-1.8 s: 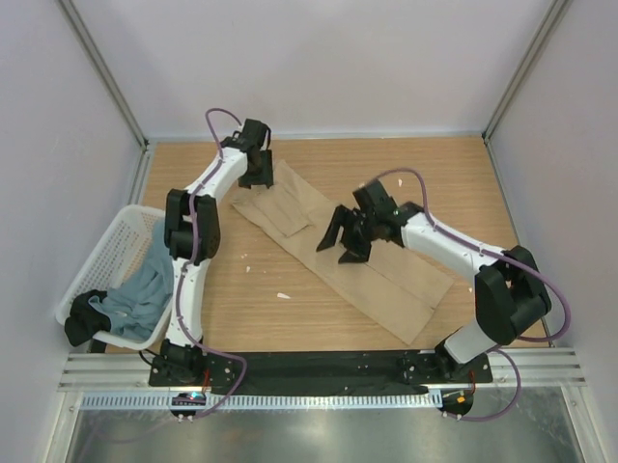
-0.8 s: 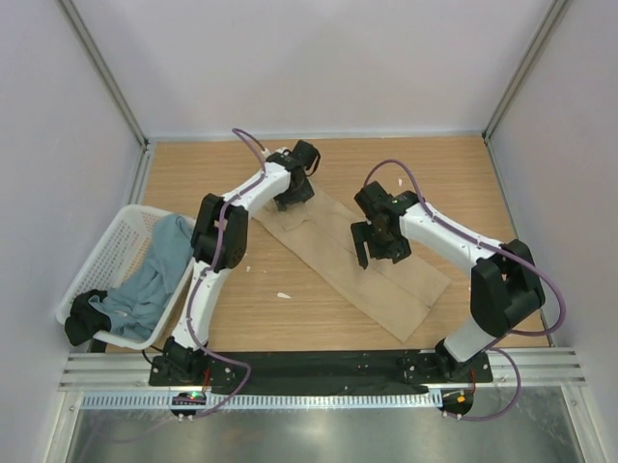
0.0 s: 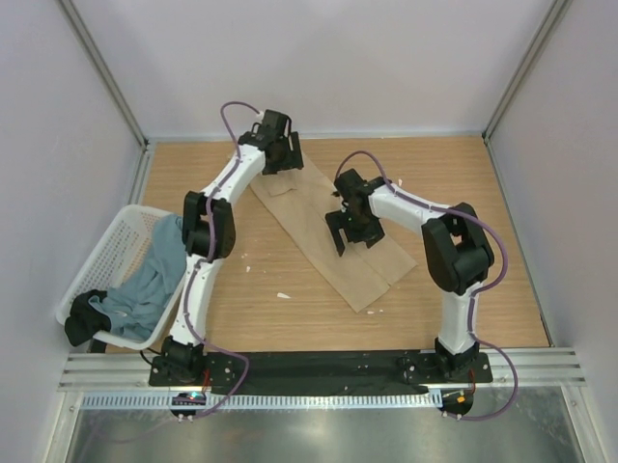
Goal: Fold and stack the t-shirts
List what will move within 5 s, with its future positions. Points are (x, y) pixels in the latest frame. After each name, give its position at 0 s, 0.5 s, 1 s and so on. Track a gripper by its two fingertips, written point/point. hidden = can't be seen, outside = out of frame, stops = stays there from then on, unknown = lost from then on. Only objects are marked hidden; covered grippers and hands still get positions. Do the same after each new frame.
tan t-shirt: (326, 228) (323, 231) (309, 253) (303, 263) (303, 254) stops
robot's left gripper: (279, 172)/(300, 167) (254, 165)/(279, 159) (250, 196)/(275, 192) (278, 197)/(295, 196) (292, 180)/(310, 180) (272, 171)/(297, 169) (254, 314)/(268, 311) (267, 339)/(280, 333) (273, 340)/(286, 332) (277, 338)/(278, 338) (276, 342)/(276, 342)
robot's right gripper: (341, 254)/(367, 247) (335, 268)/(363, 264) (293, 301)/(325, 301) (350, 244)/(382, 249) (356, 252)/(387, 255) (354, 281)/(381, 284) (362, 317)/(372, 320) (358, 322)/(368, 325) (356, 322)/(365, 326) (355, 326)/(358, 327) (357, 337)/(357, 337)

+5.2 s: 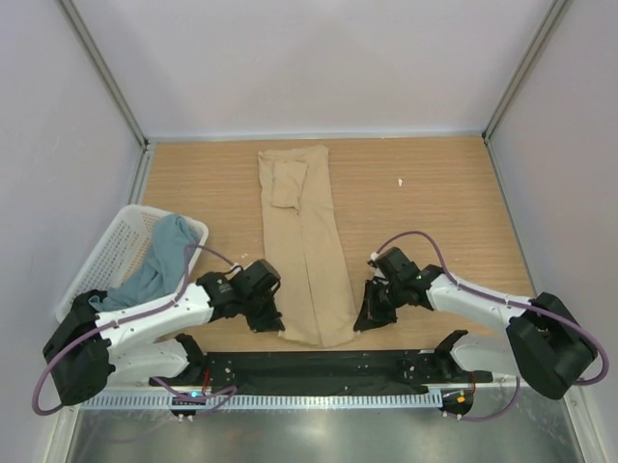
tan t-shirt: (305, 250) (303, 231) (301, 212) stops
robot's left gripper: (282, 326)/(282, 326) (277, 242)/(277, 242) (274, 222)/(274, 222) (270, 226)/(270, 226) (257, 206)/(267, 199) (271, 224)/(281, 219) (259, 212)/(272, 207) (260, 216)/(270, 212) (264, 212)/(265, 211) (260, 209)/(265, 207) (287, 246)/(287, 245)
robot's right gripper: (356, 328)/(356, 328) (332, 226)/(332, 226) (334, 217)/(334, 217) (330, 217)/(330, 217) (333, 196)/(349, 201) (320, 209)/(335, 211) (325, 206)/(336, 206) (326, 206)/(332, 205) (335, 203)/(335, 203) (334, 206)/(350, 207) (318, 242)/(318, 242)

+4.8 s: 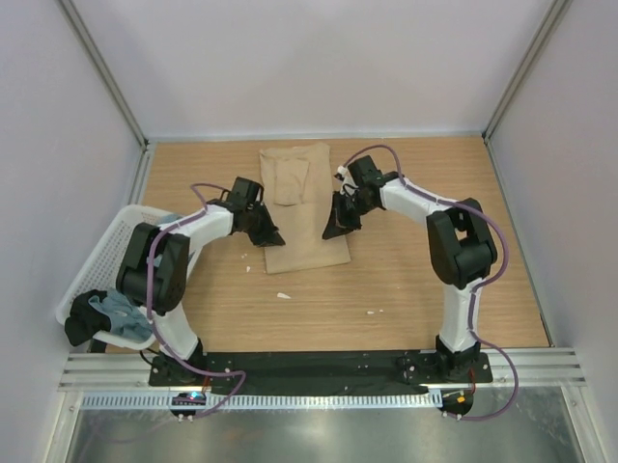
robot's left gripper: (283, 242)/(283, 242) (286, 254)/(286, 254) (280, 263)/(282, 261) (278, 268)/(280, 267) (278, 268)/(279, 267) (262, 270)/(275, 263) (253, 292)/(267, 282) (258, 284)/(268, 273) stops
robot's right gripper: (325, 237)/(325, 237) (300, 263)/(300, 263) (303, 270)/(303, 270) (307, 271)/(307, 271) (335, 266)/(335, 266) (355, 259)/(361, 263) (346, 271)/(355, 278) (340, 268)/(347, 275) stops

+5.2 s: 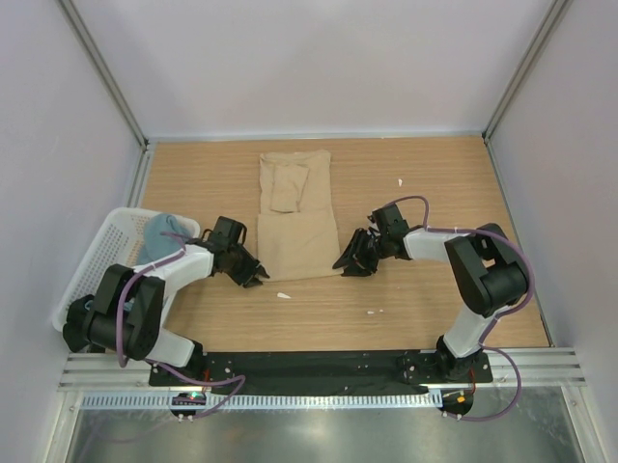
tan t-shirt: (298, 217) (296, 217) (296, 217) (296, 217) (296, 217) (296, 217) (296, 219) (302, 241) (310, 267) (309, 262) (309, 239)
robot's left gripper: (261, 281)/(266, 276) (263, 279)/(263, 279) (263, 279)/(263, 279) (264, 279)/(264, 279) (264, 280)/(264, 280) (264, 280)/(264, 280) (264, 280)/(264, 280) (268, 293)/(268, 293) (268, 334)/(268, 334) (274, 285)/(274, 285) (278, 213)/(278, 213)
robot's right gripper: (336, 267)/(343, 273) (338, 270)/(338, 270) (339, 269)/(348, 276) (335, 269)/(343, 277) (336, 269)/(341, 277) (335, 268)/(340, 276) (337, 270)/(337, 270) (347, 295)/(347, 295) (356, 339)/(356, 339) (355, 291)/(355, 291) (350, 225)/(350, 225)

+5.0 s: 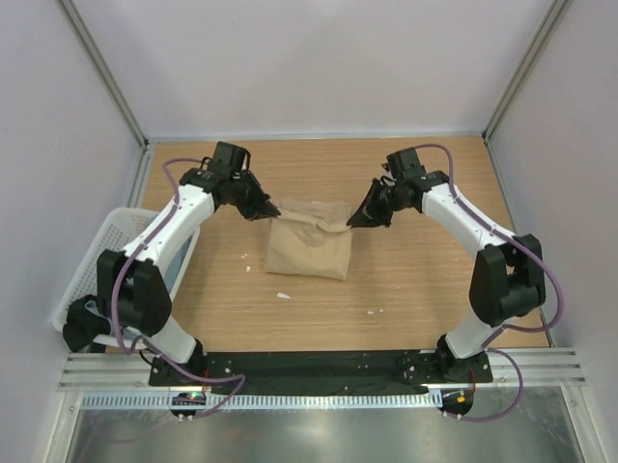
tan t-shirt: (309, 239) (313, 229) (312, 222) (312, 222) (312, 222) (310, 223) (318, 219) (373, 205) (427, 181) (451, 165) (454, 161)
robot's left gripper: (278, 213)/(278, 213) (283, 198)/(283, 198) (254, 184)/(274, 169) (270, 190)/(291, 180) (262, 211)/(283, 200) (262, 211)/(282, 199) (263, 220)/(280, 208) (264, 240)/(279, 229) (270, 242)/(284, 233) stops
robot's right gripper: (350, 225)/(350, 225) (349, 199)/(350, 199) (361, 167)/(370, 177) (338, 184)/(354, 191) (334, 191)/(349, 191) (330, 194)/(337, 195) (339, 198)/(340, 198) (413, 187)/(414, 187) (462, 152)/(463, 151) (470, 138)/(470, 137) (464, 139)/(484, 125)

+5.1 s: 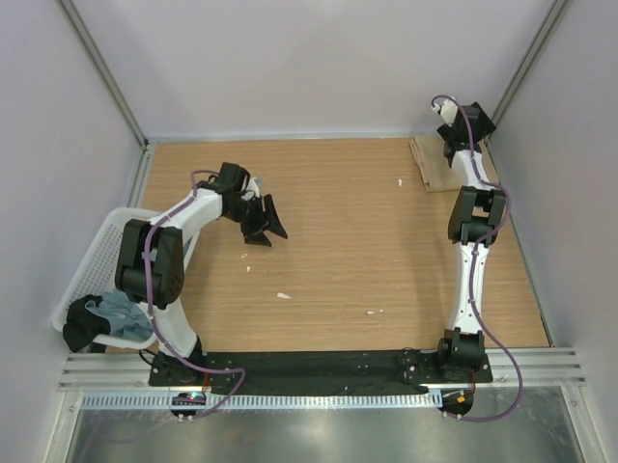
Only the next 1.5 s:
robot's left gripper: (272, 244)/(286, 236) (264, 256)/(280, 247) (262, 291)/(275, 282) (271, 291)/(259, 277)
robot's right gripper: (466, 139)/(490, 123) (461, 147)/(493, 141) (367, 235)/(397, 242) (388, 271)/(396, 294)

